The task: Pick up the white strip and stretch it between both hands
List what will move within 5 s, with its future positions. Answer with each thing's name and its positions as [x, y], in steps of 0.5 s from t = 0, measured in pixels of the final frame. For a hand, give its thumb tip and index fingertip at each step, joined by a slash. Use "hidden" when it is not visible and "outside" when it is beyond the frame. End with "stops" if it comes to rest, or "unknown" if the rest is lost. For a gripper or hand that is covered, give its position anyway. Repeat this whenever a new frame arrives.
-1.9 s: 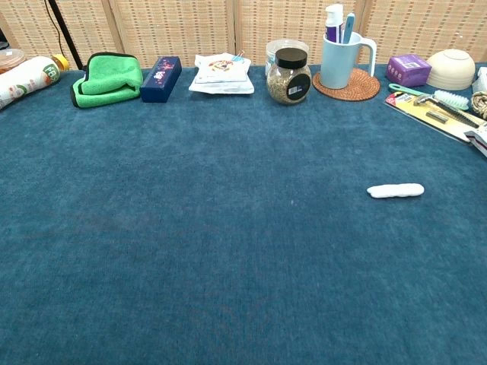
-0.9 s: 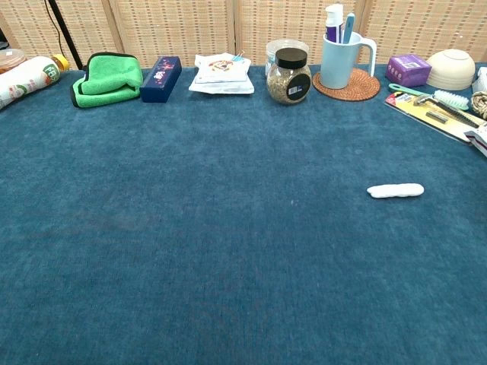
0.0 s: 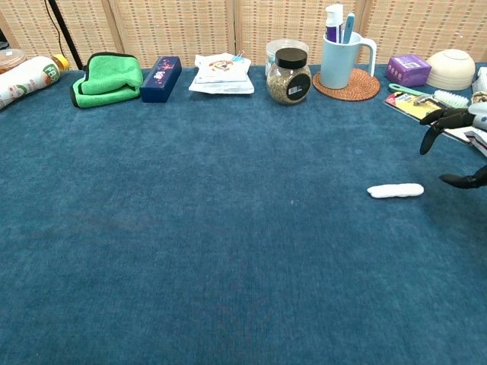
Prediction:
white putty strip: [396, 191] [396, 191] [395, 190] [394, 189] [394, 188] [395, 182] [393, 155] [380, 132] [354, 129] [330, 129] [315, 134]
left robot hand: outside outside outside outside outside outside outside [34, 74]/[73, 43] [149, 96]/[186, 69] [221, 128]/[259, 100] [263, 134]/[295, 110]
right robot hand: [441, 177]/[422, 153] [428, 192]/[415, 174] [421, 196]/[414, 181] [413, 195]/[410, 182] [409, 195]/[410, 182] [411, 190]/[412, 178] [409, 165]/[411, 152] [396, 145]/[398, 132] [371, 144]/[373, 130] [347, 144]/[349, 130] [333, 151]/[335, 136]

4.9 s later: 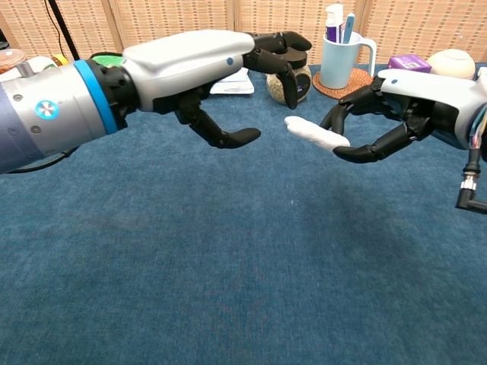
white putty strip: [317, 134] [308, 136] [301, 137] [301, 137] [306, 136] [310, 135] [313, 132] [318, 129] [321, 127] [320, 118] [300, 99]
left robot hand: [259, 132]/[292, 107] [278, 139]/[305, 122] [294, 144]/[314, 134] [294, 143]/[308, 135] [292, 140]/[307, 129] [291, 137]/[306, 125] [293, 133]/[307, 122] [296, 128]/[308, 119] [296, 123]/[308, 116] [277, 108]/[290, 101] [233, 75]/[245, 69]
right robot hand: [335, 151]/[337, 135] [325, 154]/[328, 138] [318, 156]/[322, 140] [320, 154]/[324, 139] [324, 152]/[328, 138] [328, 150]/[333, 137] [332, 148]/[337, 135] [337, 146]/[344, 133] [343, 143]/[350, 131] [357, 139]/[363, 128] [383, 135]/[390, 125]

